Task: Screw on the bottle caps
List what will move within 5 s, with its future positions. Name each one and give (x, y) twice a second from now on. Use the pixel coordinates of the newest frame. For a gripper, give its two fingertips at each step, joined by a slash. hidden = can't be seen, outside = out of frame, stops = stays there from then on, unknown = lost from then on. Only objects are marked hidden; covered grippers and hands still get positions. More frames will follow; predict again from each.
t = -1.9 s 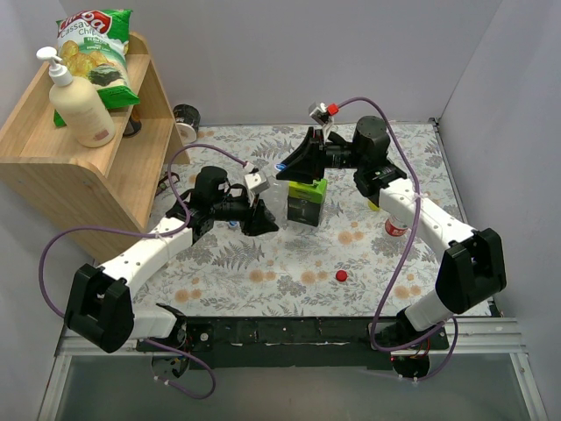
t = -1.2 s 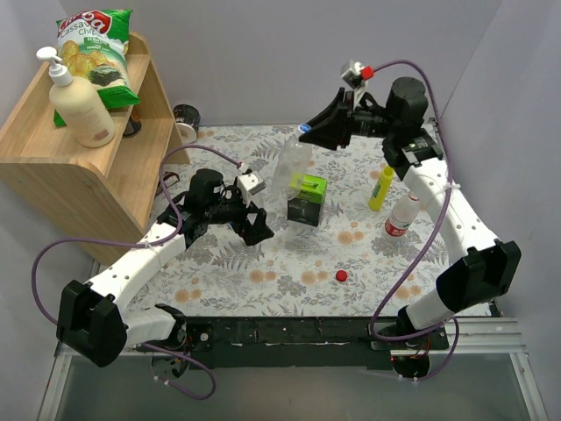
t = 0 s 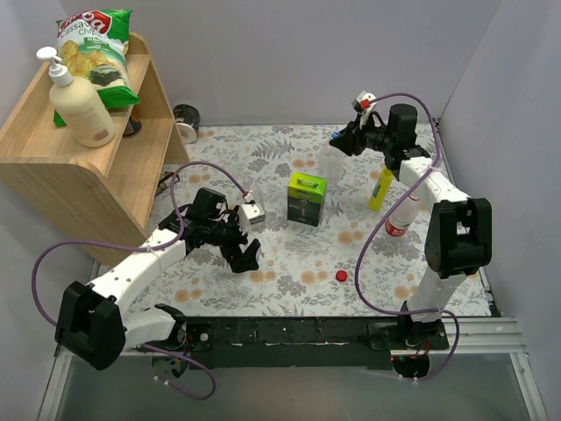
clear plastic bottle: (252, 200) (252, 200) (252, 200) (252, 200) (252, 200) (252, 200) (252, 200) (250, 199) (254, 170) (257, 174) (257, 176)
robot's left gripper: (247, 243)/(259, 267) (246, 244)/(258, 268) (246, 244)/(258, 269) (246, 245)/(257, 269) (242, 248)/(254, 271) (219, 226)/(239, 245) (213, 225)/(234, 244) (217, 220)/(237, 239) (234, 196)/(254, 214) (240, 183)/(265, 198) (251, 186)/(269, 199)
robot's right gripper: (332, 140)/(337, 134) (331, 149)/(336, 142) (327, 155)/(340, 139) (327, 156)/(341, 138) (328, 149)/(343, 130) (269, 172)/(275, 144) (245, 187)/(248, 163) (241, 184)/(242, 176) (250, 146)/(253, 139) (254, 141)/(260, 138) (256, 145)/(261, 142)

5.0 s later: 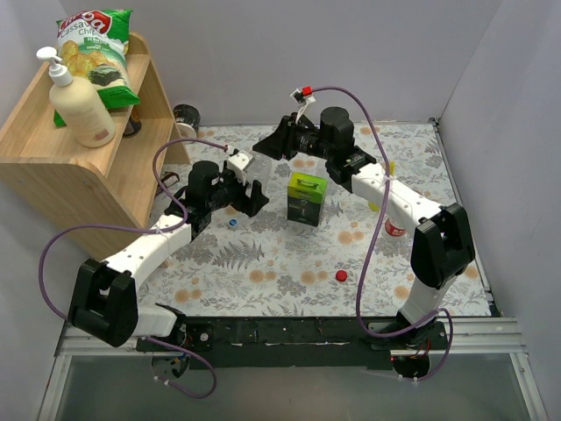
clear plastic bottle: (257, 176) (249, 165) (227, 151) (201, 136) (190, 131) (195, 138) (208, 132) (235, 166) (254, 220) (258, 234) (259, 235)
blue bottle cap: (232, 223) (232, 223) (232, 223) (232, 223) hidden hidden hidden (284, 188) (298, 191) (282, 217) (281, 220)
robot's left gripper: (252, 186)/(269, 199) (249, 189)/(262, 200) (241, 152)/(254, 166) (200, 134)/(217, 147) (199, 150)/(215, 162) (202, 156)/(217, 167) (213, 164)/(224, 176) (245, 174)/(253, 189) (252, 230)/(254, 249) (267, 238)/(268, 258) (269, 237)/(271, 257)
robot's right gripper: (256, 145)/(261, 142) (265, 146)/(274, 136) (265, 152)/(271, 135) (236, 219)/(235, 201) (237, 232)/(236, 215) (232, 228)/(232, 217) (243, 233)/(242, 225) (296, 180)/(297, 170) (296, 185)/(295, 173) (277, 226)/(272, 214) (283, 226)/(279, 215)

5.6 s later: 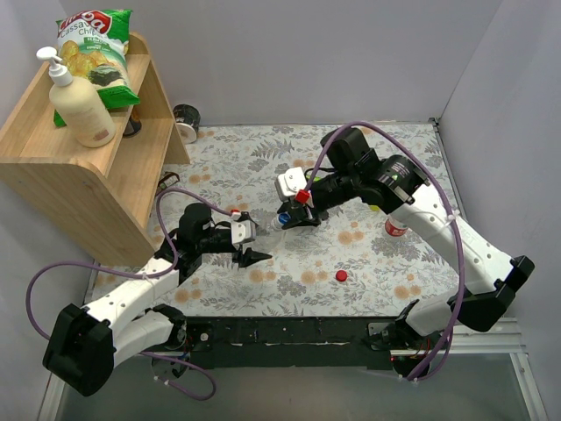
clear plastic bottle: (260, 234) (261, 232) (263, 224) (265, 221) (264, 223) (264, 222) (265, 220) (264, 216) (266, 217) (269, 222) (269, 225)
blue bottle cap: (283, 218) (279, 213) (275, 199) (272, 194) (271, 196) (269, 194) (268, 190) (268, 186) (272, 189) (277, 196) (280, 200)
robot's left gripper: (270, 236)/(272, 255) (270, 232)/(273, 251) (267, 229)/(274, 246) (268, 228)/(275, 244) (266, 229)/(273, 245) (265, 228)/(273, 243) (267, 232)/(275, 245) (268, 227)/(276, 241) (269, 228)/(276, 243) (272, 236)/(276, 251) (271, 239)/(275, 255)
robot's right gripper: (281, 226)/(277, 214) (277, 222)/(274, 210) (271, 207)/(270, 196) (269, 200)/(271, 190) (268, 205)/(269, 195) (266, 200)/(268, 191) (265, 198)/(269, 189) (260, 210)/(268, 190) (292, 222)/(299, 197) (275, 219)/(270, 185) (275, 226)/(268, 193)

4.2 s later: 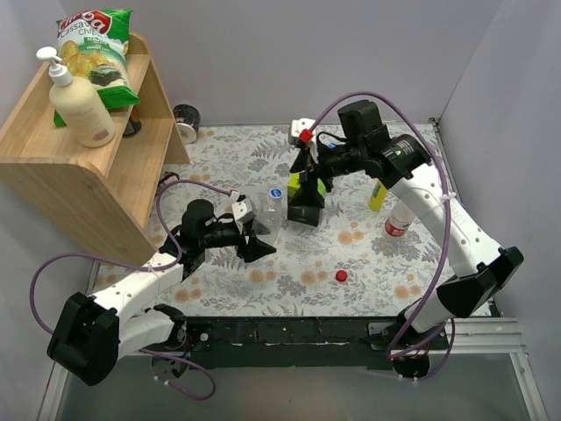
robot's right gripper: (288, 203)/(289, 173) (273, 223)/(266, 190) (277, 230)/(270, 196) (279, 230)/(272, 196) (279, 228)/(274, 194) (278, 227)/(276, 193) (281, 228)/(281, 195) (275, 219)/(275, 184) (277, 228)/(273, 193) stops

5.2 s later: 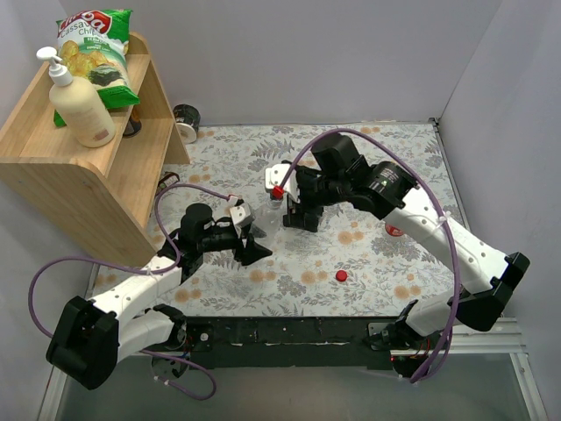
clear plastic bottle: (266, 224) (266, 236) (266, 236) (266, 235) (266, 235) (260, 227) (259, 225) (264, 234) (266, 231) (267, 226) (270, 224)
blue bottle cap: hidden (288, 218) (287, 220) hidden hidden (269, 207) hidden (273, 213) (274, 208) hidden hidden
robot's left gripper: (267, 236)/(273, 251) (262, 242)/(265, 260) (262, 242)/(265, 260) (262, 243)/(264, 261) (263, 241)/(266, 259) (262, 232)/(268, 248) (259, 232)/(266, 248) (262, 244)/(267, 260) (268, 241)/(272, 257) (270, 236)/(274, 252) (273, 237)/(277, 251)
robot's right gripper: (285, 223)/(284, 189) (297, 228)/(287, 202) (294, 238)/(283, 217) (291, 237)/(282, 220) (288, 227)/(283, 216) (267, 215)/(267, 205) (267, 215)/(273, 197) (286, 224)/(286, 190) (270, 226)/(264, 190) (272, 235)/(264, 200) (282, 232)/(277, 197)

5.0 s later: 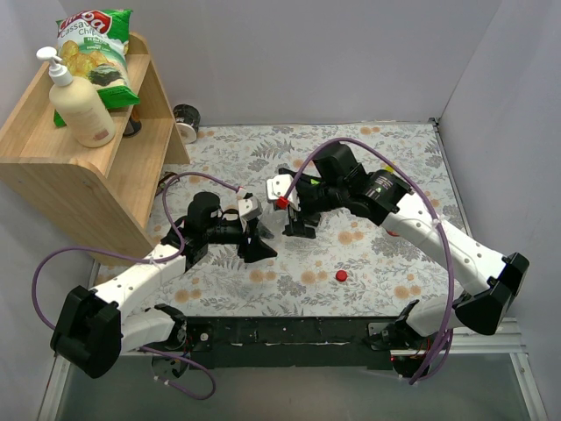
clear plastic bottle: (270, 224) (268, 220) (269, 225) (270, 231) (269, 234) (267, 230) (263, 220) (267, 228) (266, 242) stops
blue bottle cap: hidden (278, 189) (286, 202) hidden hidden hidden hidden (282, 209) (288, 227) (288, 229) hidden
robot's left gripper: (273, 237)/(277, 251) (270, 234)/(275, 248) (263, 238)/(267, 254) (263, 239)/(264, 256) (263, 240)/(263, 258) (262, 239)/(264, 257) (255, 225)/(262, 240) (259, 235)/(265, 251) (262, 247)/(262, 264) stops
robot's right gripper: (282, 232)/(278, 196) (285, 226)/(285, 192) (300, 219)/(299, 186) (299, 227)/(289, 199) (297, 232)/(286, 216) (292, 226)/(286, 216) (267, 201)/(268, 193) (270, 183)/(273, 168) (296, 234)/(286, 213) (293, 238)/(283, 222) (288, 234)/(283, 224)

